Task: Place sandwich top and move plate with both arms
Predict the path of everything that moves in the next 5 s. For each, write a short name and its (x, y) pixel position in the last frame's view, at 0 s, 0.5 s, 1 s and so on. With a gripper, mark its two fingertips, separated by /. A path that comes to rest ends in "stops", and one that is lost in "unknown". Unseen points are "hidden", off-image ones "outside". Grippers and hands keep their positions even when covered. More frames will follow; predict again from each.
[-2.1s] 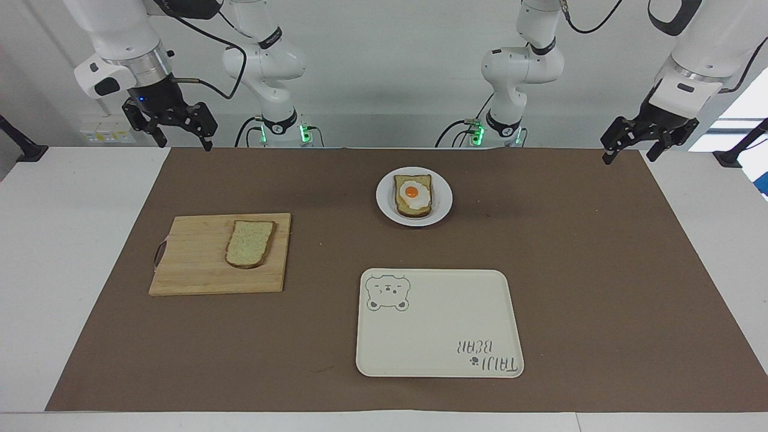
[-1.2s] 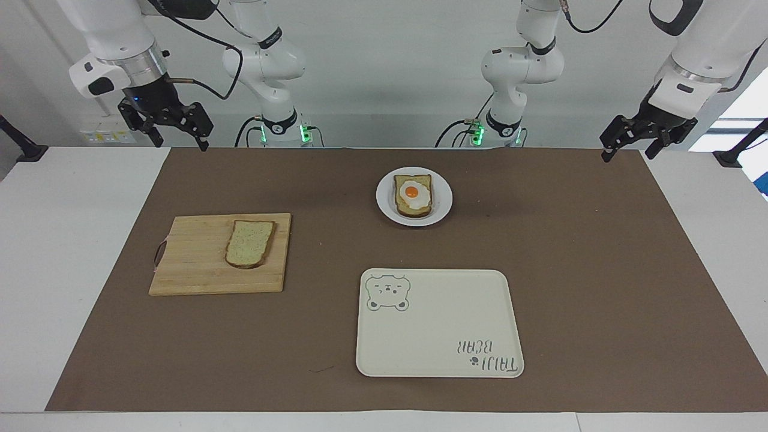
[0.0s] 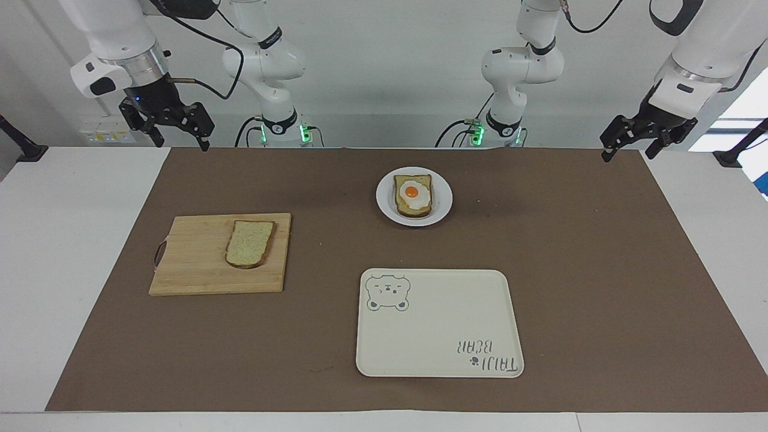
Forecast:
robot's right gripper: (162, 144)/(204, 148) (164, 145)/(208, 149) (163, 143)/(206, 146) (161, 141)/(204, 145) (162, 141)/(206, 145) (163, 141)/(207, 145) (163, 141)/(207, 145) (164, 141)/(208, 144) (166, 145)/(209, 148) (176, 178)/(218, 178) (192, 220)/(230, 218)

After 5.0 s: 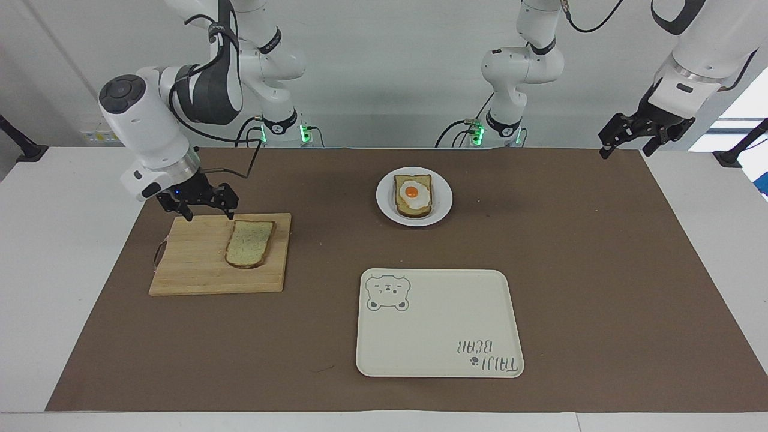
plain bread slice: (250, 244) (250, 244) (250, 244) (250, 244) (250, 244) (251, 244) (251, 245) (258, 236) (268, 222) (291, 212) (332, 200)
robot's right gripper: (192, 218)/(230, 217) (204, 239)/(238, 233) (213, 249)/(245, 242) (214, 250)/(245, 244) (227, 250)/(238, 247) (231, 249)/(233, 249) (231, 249)/(233, 249) (231, 239)/(233, 239) (245, 223)/(247, 222) (270, 214)/(271, 213) (313, 204)/(315, 204)

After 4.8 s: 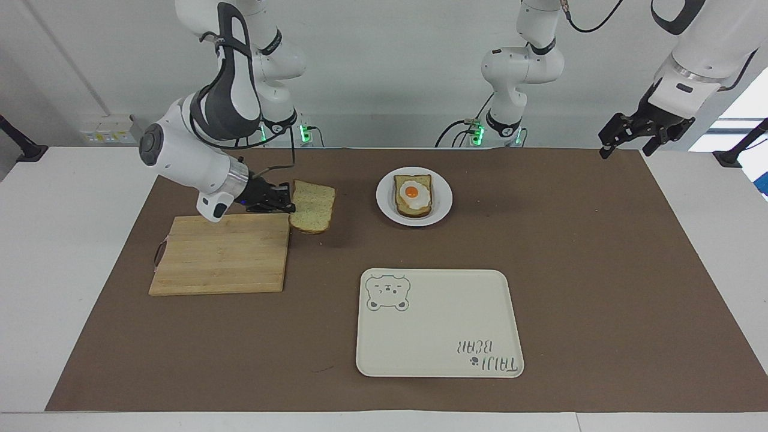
plain bread slice: (312, 206) (355, 194) (386, 183) (400, 179) (409, 179) (414, 184) stops
robot's left gripper: (605, 155)/(646, 152) (605, 155)/(646, 152) (605, 155)/(646, 152) (605, 155)/(646, 152) (605, 155)/(646, 152) (605, 155)/(646, 152) (605, 155)/(646, 152) (605, 155)/(646, 152) (605, 155)/(646, 152) (592, 153)/(632, 152) (560, 156)/(593, 163)
robot's right gripper: (292, 210)/(294, 209) (337, 198)/(339, 198) (366, 184)/(368, 183) (380, 179)/(382, 178) (393, 178)/(395, 178) (394, 184)/(396, 184) (403, 190)/(405, 189) (399, 192)/(401, 191) (395, 194)/(405, 190) (367, 209)/(396, 198) (311, 225)/(344, 217)

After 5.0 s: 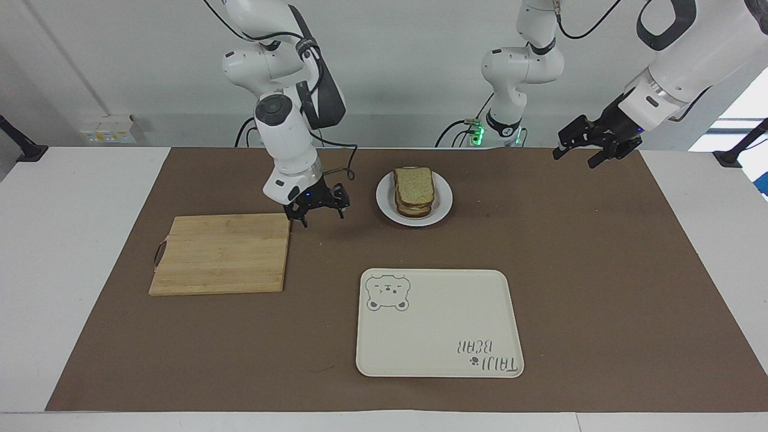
robot's left gripper: (556, 157)/(589, 165) (525, 173)/(551, 185) (504, 187)/(525, 202) (474, 191)/(493, 207) (456, 190)/(472, 204) (447, 188)/(460, 201) (443, 187)/(452, 198) (441, 194)/(445, 199) (442, 195)/(442, 196) (443, 196)/(443, 196) (456, 203)/(457, 204)
robot's right gripper: (306, 225)/(339, 217) (263, 217)/(300, 212) (221, 208)/(261, 206) (192, 180)/(235, 180) (178, 151)/(222, 151) (164, 132)/(209, 133) (153, 133)/(198, 133) stops

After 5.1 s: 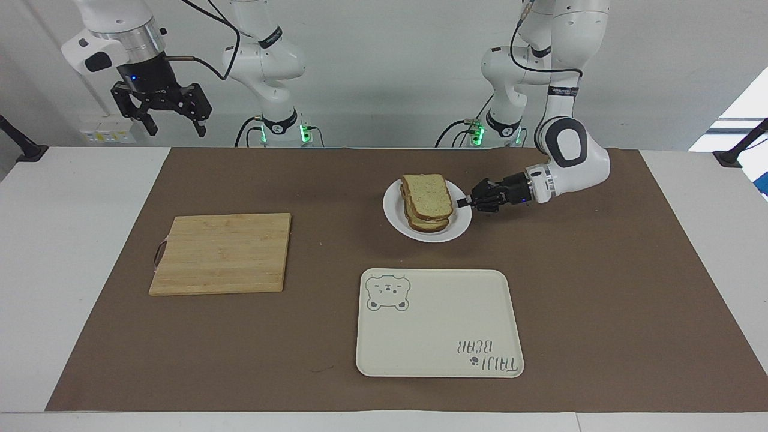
plain bread slice: (428, 197) (435, 223) (439, 266) (438, 282) (437, 288) stops
white round plate: (427, 210) (433, 235) (438, 279) (437, 293) (436, 299) stops
bread slice with fried egg: (426, 208) (432, 235) (437, 277) (436, 292) (435, 296) stops
robot's left gripper: (460, 207)/(460, 208) (471, 233)/(471, 234) (475, 277)/(475, 277) (475, 289)/(476, 290) (472, 294)/(473, 295) (485, 289)/(493, 299) (512, 263)/(530, 277) (560, 240)/(591, 248) (598, 178)/(639, 179) (602, 156)/(645, 156) (603, 156)/(646, 156)

